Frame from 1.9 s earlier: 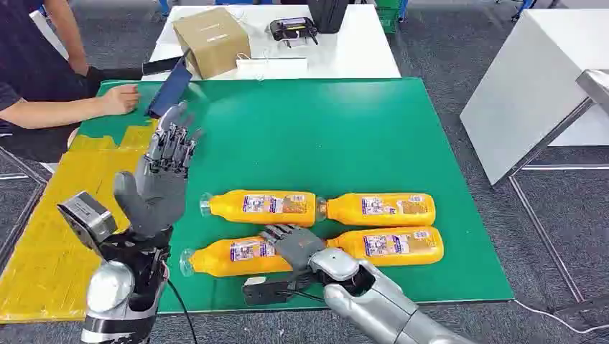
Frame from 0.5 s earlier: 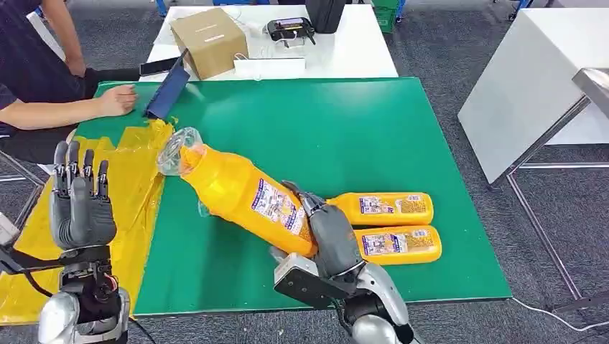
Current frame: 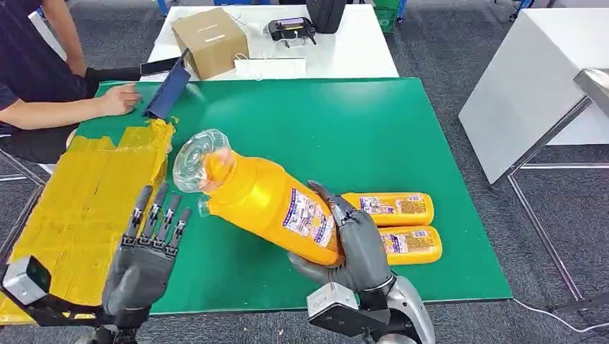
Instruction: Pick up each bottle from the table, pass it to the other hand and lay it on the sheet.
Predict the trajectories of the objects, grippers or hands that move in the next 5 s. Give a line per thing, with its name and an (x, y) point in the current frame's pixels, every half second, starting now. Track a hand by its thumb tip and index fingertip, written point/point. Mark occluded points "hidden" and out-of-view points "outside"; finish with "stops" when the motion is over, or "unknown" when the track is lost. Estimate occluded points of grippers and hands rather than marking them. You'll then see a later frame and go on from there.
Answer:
orange juice bottle: (266, 202) (230, 208) (182, 224) (152, 236) (150, 237) (152, 227) (167, 202) (157, 197) (132, 220) (128, 215) (139, 218)
left robot hand: (134, 269)/(147, 187) (176, 296)/(162, 216) (206, 292)/(182, 192) (208, 275)/(190, 159) (203, 273)/(196, 195) (207, 258)/(198, 195) (191, 237)/(184, 165) (160, 220)/(183, 176) (143, 239)/(159, 201) (133, 235)/(151, 196) (145, 231)/(172, 191)
right robot hand: (290, 257)/(310, 182) (265, 263)/(276, 187) (234, 277)/(233, 198) (213, 286)/(206, 206) (210, 288)/(205, 205) (240, 285)/(236, 209) (272, 260)/(272, 193) (288, 220)/(289, 166) (288, 209)/(291, 163) (285, 209)/(289, 166) (278, 198)/(288, 163)
human hand: (135, 85)/(141, 97) (136, 86)/(141, 97) (136, 85)/(141, 96) (128, 80)/(137, 90) (132, 83)/(138, 94) (134, 84)/(139, 96) (134, 85)/(139, 96) (130, 83)/(138, 92) (135, 83)/(142, 95) (78, 3)/(86, 6) outside

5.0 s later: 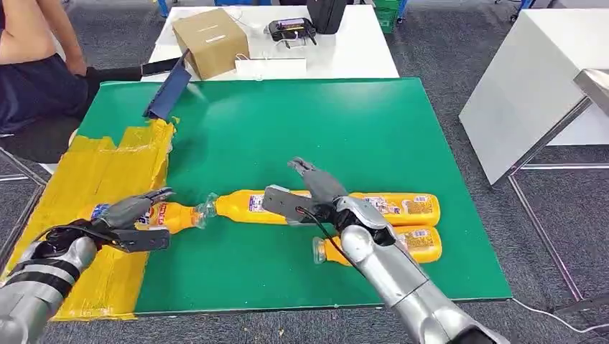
orange juice bottle: (139, 218) (139, 218) (139, 219) (139, 220) (104, 212) (83, 172) (82, 82) (111, 91) (128, 96) stops
orange juice bottle: (266, 207) (268, 207) (269, 206) (277, 208) (283, 207) (284, 190) (276, 149) (240, 164) (204, 184) (180, 196) (175, 199)
orange juice bottle: (383, 209) (384, 209) (386, 210) (394, 211) (399, 211) (403, 210) (408, 209) stops
left robot hand: (145, 231)/(172, 191) (152, 205)/(176, 157) (159, 179)/(180, 123) (164, 162)/(183, 101) (164, 160)/(182, 100) (160, 166)/(181, 110) (150, 181)/(181, 135) (189, 202)/(181, 141) (212, 214)/(197, 126) (204, 217)/(190, 134) (201, 220)/(193, 169)
right robot hand: (278, 198)/(288, 163) (277, 209)/(283, 174) (276, 220)/(278, 185) (284, 226)/(287, 194) (294, 225)/(295, 194) (296, 217)/(301, 181) (288, 200)/(305, 148) (264, 213)/(274, 157) (236, 230)/(240, 171) (221, 240)/(219, 177) (220, 244)/(217, 181)
human hand: outside outside outside (112, 92)/(121, 103) (81, 146)/(78, 174) (71, 158)/(71, 190) (93, 106)/(116, 122) (104, 92)/(117, 104) (111, 83)/(118, 93) stops

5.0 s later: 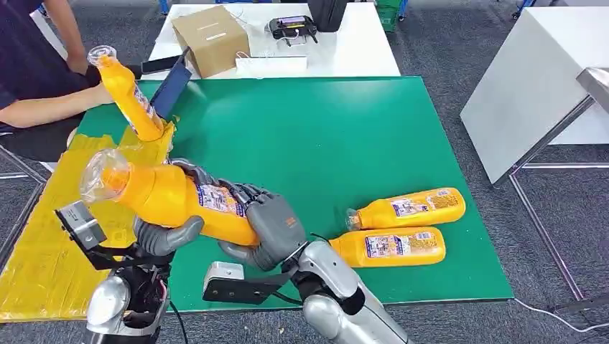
orange juice bottle: (175, 199) (156, 202) (122, 239) (111, 253) (98, 263) (104, 257) (107, 255) (65, 224) (13, 185) (62, 126) (103, 99)
orange juice bottle: (383, 247) (383, 247) (383, 247) (383, 247) (383, 247) (383, 247) (383, 247) (377, 247) (371, 247) (363, 248) (360, 257)
left robot hand: (201, 220)/(193, 169) (170, 229)/(181, 179) (141, 264)/(158, 221) (130, 279)/(149, 235) (123, 282)/(141, 227) (127, 266)/(140, 214) (147, 235)/(155, 184) (152, 221)/(159, 166) (152, 210)/(160, 153) (153, 201)/(161, 143) (160, 184)/(171, 124)
right robot hand: (220, 244)/(217, 181) (263, 269)/(268, 193) (325, 284)/(346, 209) (341, 288)/(366, 213) (361, 295)/(373, 220) (420, 310)/(423, 243) (431, 293)/(444, 237) (414, 282)/(426, 232) (394, 274)/(402, 230) (387, 271)/(390, 227) (391, 276)/(388, 237)
human hand: (112, 85)/(120, 95) (112, 85)/(120, 95) (112, 85)/(120, 95) (112, 85)/(120, 95) (112, 85)/(120, 95) (105, 77)/(115, 89) (66, 170)/(57, 193) (40, 183)/(31, 209) (18, 170)/(16, 196) (69, 136)/(81, 155) (105, 114)/(121, 128)

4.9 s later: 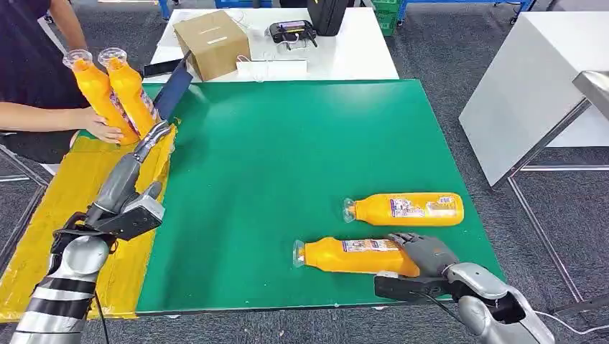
orange juice bottle: (360, 257) (364, 259) (354, 229) (345, 198) (303, 192) (246, 208) (223, 216) (212, 221) (218, 228) (213, 228) (180, 216)
left robot hand: (159, 183)/(169, 124) (165, 184)/(176, 124) (152, 204)/(168, 141) (139, 224)/(160, 157) (185, 246)/(189, 160) (208, 253)/(208, 161) (223, 254)/(220, 164) (235, 254)/(231, 173) (242, 256)/(239, 200) (230, 257)/(231, 201) (186, 240)/(196, 195)
right robot hand: (390, 276)/(387, 237) (394, 277)/(392, 239) (367, 265)/(384, 230) (340, 253)/(376, 220) (309, 253)/(336, 207) (273, 266)/(284, 210) (256, 275)/(262, 216) (247, 281)/(250, 221) (249, 286)/(252, 226) (279, 275)/(289, 212) (334, 248)/(358, 180)
human hand: (105, 120)/(123, 135) (105, 91)/(116, 99) (111, 90)/(128, 98) (118, 90)/(140, 96) (119, 89)/(143, 96) (119, 89)/(141, 94) (117, 90)/(135, 96) (114, 90)/(128, 99) stops

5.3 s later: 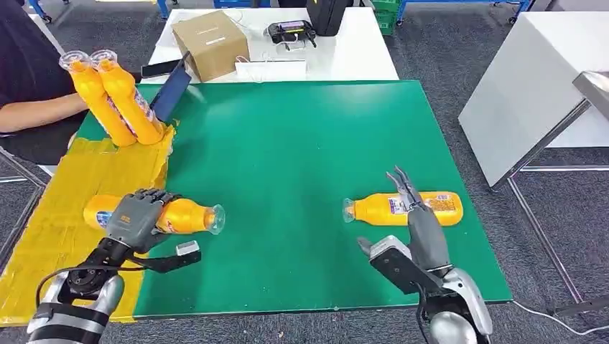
orange juice bottle: (152, 215) (134, 223) (126, 220) (126, 213) (104, 210) (37, 165) (47, 98) (71, 102) stops
orange juice bottle: (405, 209) (405, 209) (405, 209) (405, 209) (405, 209) (405, 209) (405, 209) (405, 209) (405, 209) (399, 211) (387, 215)
left robot hand: (164, 238)/(180, 198) (145, 245)/(162, 208) (137, 241)/(158, 202) (135, 234)/(160, 192) (137, 223)/(161, 174) (119, 191)/(125, 122) (75, 185)/(84, 113) (50, 201)/(59, 114) (27, 195)/(41, 107) (39, 186)/(59, 109) (69, 175)/(96, 116)
right robot hand: (360, 240)/(386, 173) (379, 239)/(403, 174) (384, 241)/(404, 177) (384, 243)/(397, 182) (378, 243)/(390, 187) (373, 245)/(395, 201) (392, 223)/(419, 189) (409, 213)/(435, 182) (414, 209)/(435, 181) (408, 215)/(424, 185) (396, 227)/(405, 194)
human hand: (114, 90)/(128, 99) (114, 90)/(128, 99) (103, 118)/(103, 135) (85, 165)/(60, 195) (79, 191)/(64, 217) (22, 156)/(32, 183) (55, 121)/(71, 134) (35, 92)/(55, 107) (52, 110)/(65, 121) (62, 116)/(76, 126) (68, 111)/(82, 120)

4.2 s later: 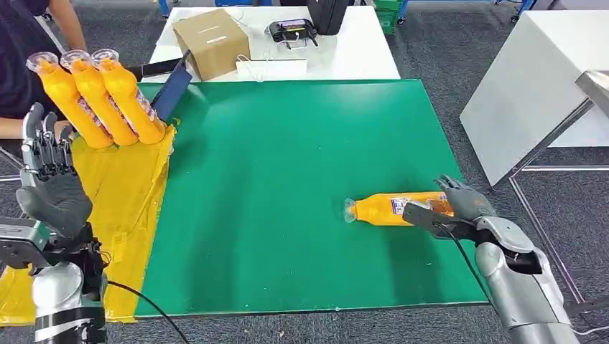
orange juice bottle: (405, 209) (394, 213) (383, 216) (371, 220) (321, 183) (265, 166) (207, 195) (190, 208) (190, 215) (190, 220) (198, 216)
left robot hand: (21, 192)/(36, 105) (51, 182)/(74, 112) (81, 171)/(111, 119) (111, 161)/(148, 126) (139, 180)/(163, 131) (182, 194)/(171, 127) (207, 206)/(181, 117) (206, 225)/(182, 131) (211, 235)/(192, 142) (213, 240)/(207, 180) (232, 234)/(215, 185)
right robot hand: (415, 207)/(435, 180) (403, 220)/(416, 189) (391, 232)/(397, 198) (380, 244)/(379, 207) (316, 220)/(343, 179) (273, 211)/(295, 159) (243, 238)/(242, 177) (228, 249)/(226, 188) (228, 254)/(225, 191) (230, 259)/(226, 195) (245, 265)/(239, 192)
human hand: (59, 120)/(72, 129) (65, 114)/(78, 124) (70, 108)/(84, 118) (76, 103)/(90, 112) stops

